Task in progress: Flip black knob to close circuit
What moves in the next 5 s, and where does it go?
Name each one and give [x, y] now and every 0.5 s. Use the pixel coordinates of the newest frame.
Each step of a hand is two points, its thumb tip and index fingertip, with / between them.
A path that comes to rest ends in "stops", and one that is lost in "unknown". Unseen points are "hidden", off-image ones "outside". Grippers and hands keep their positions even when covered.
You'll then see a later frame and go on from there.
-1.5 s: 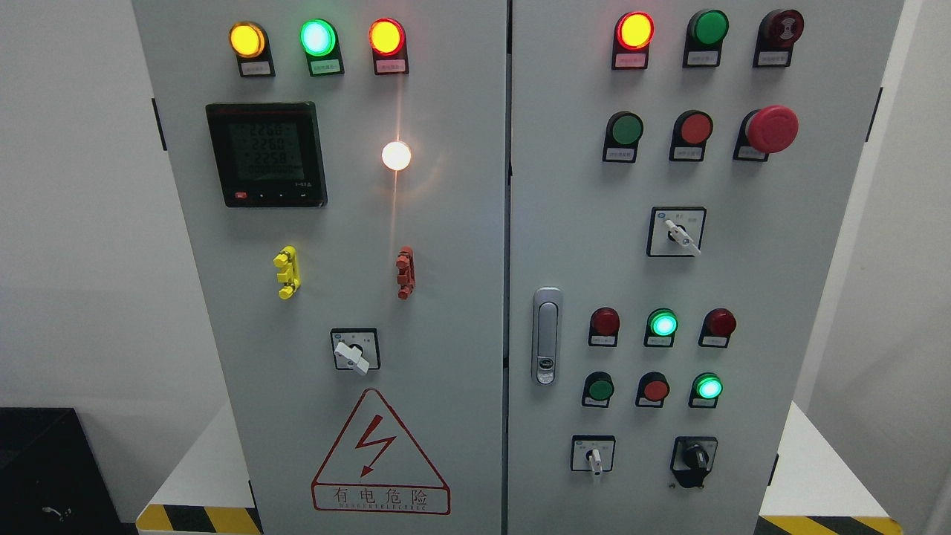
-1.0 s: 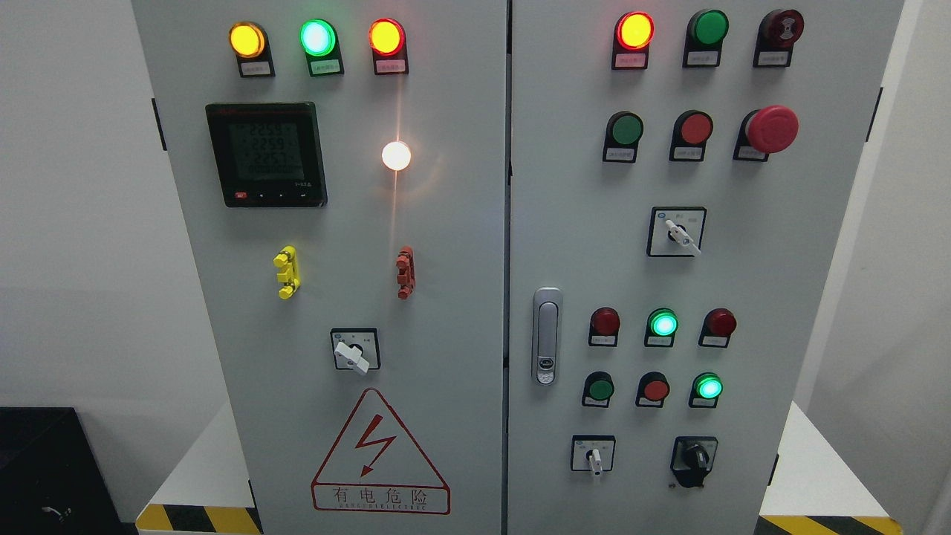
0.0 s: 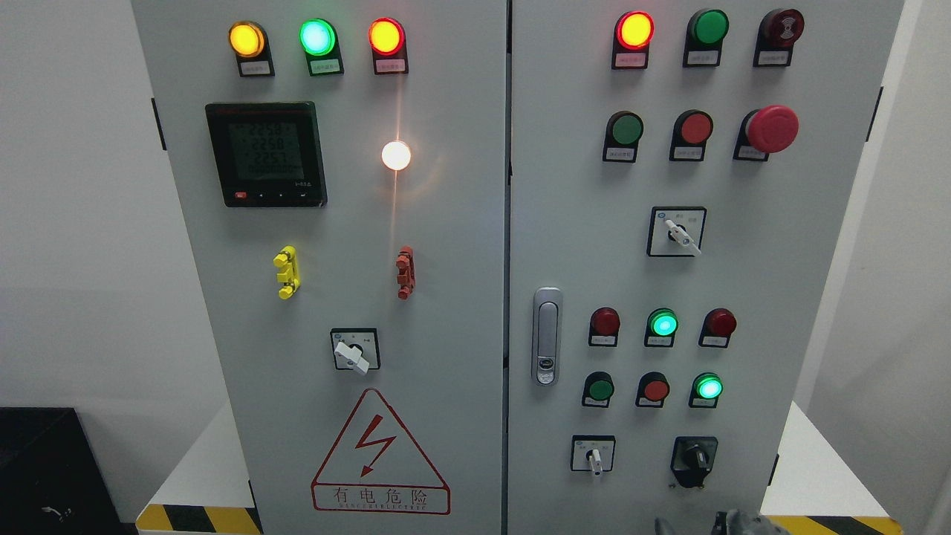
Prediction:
right robot hand: [658, 520]/[716, 532] [660, 505]/[713, 532] [666, 494]/[719, 530] [672, 485]/[724, 524] [674, 478]/[727, 515] [677, 476]/[732, 515] [681, 477]/[737, 515] [686, 477]/[742, 514] [693, 479]/[749, 513] [701, 481]/[756, 512] [704, 481]/[759, 511]

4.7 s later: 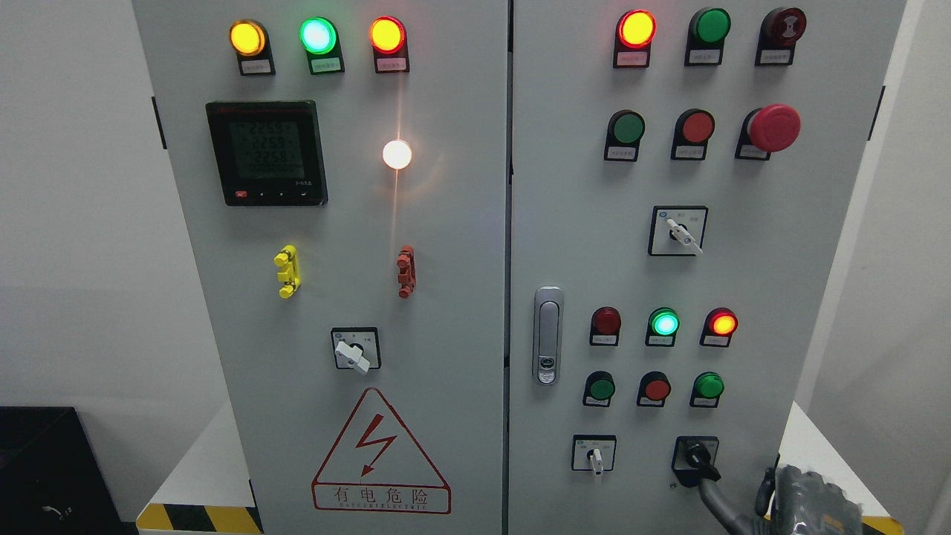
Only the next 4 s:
right robot hand: [704, 481]/[759, 511] [704, 481]/[758, 510] [703, 480]/[757, 509] [701, 480]/[756, 508] [688, 477]/[745, 511] [673, 484]/[730, 519] [687, 499]/[731, 514] [701, 514]/[732, 510] [714, 529]/[733, 505]

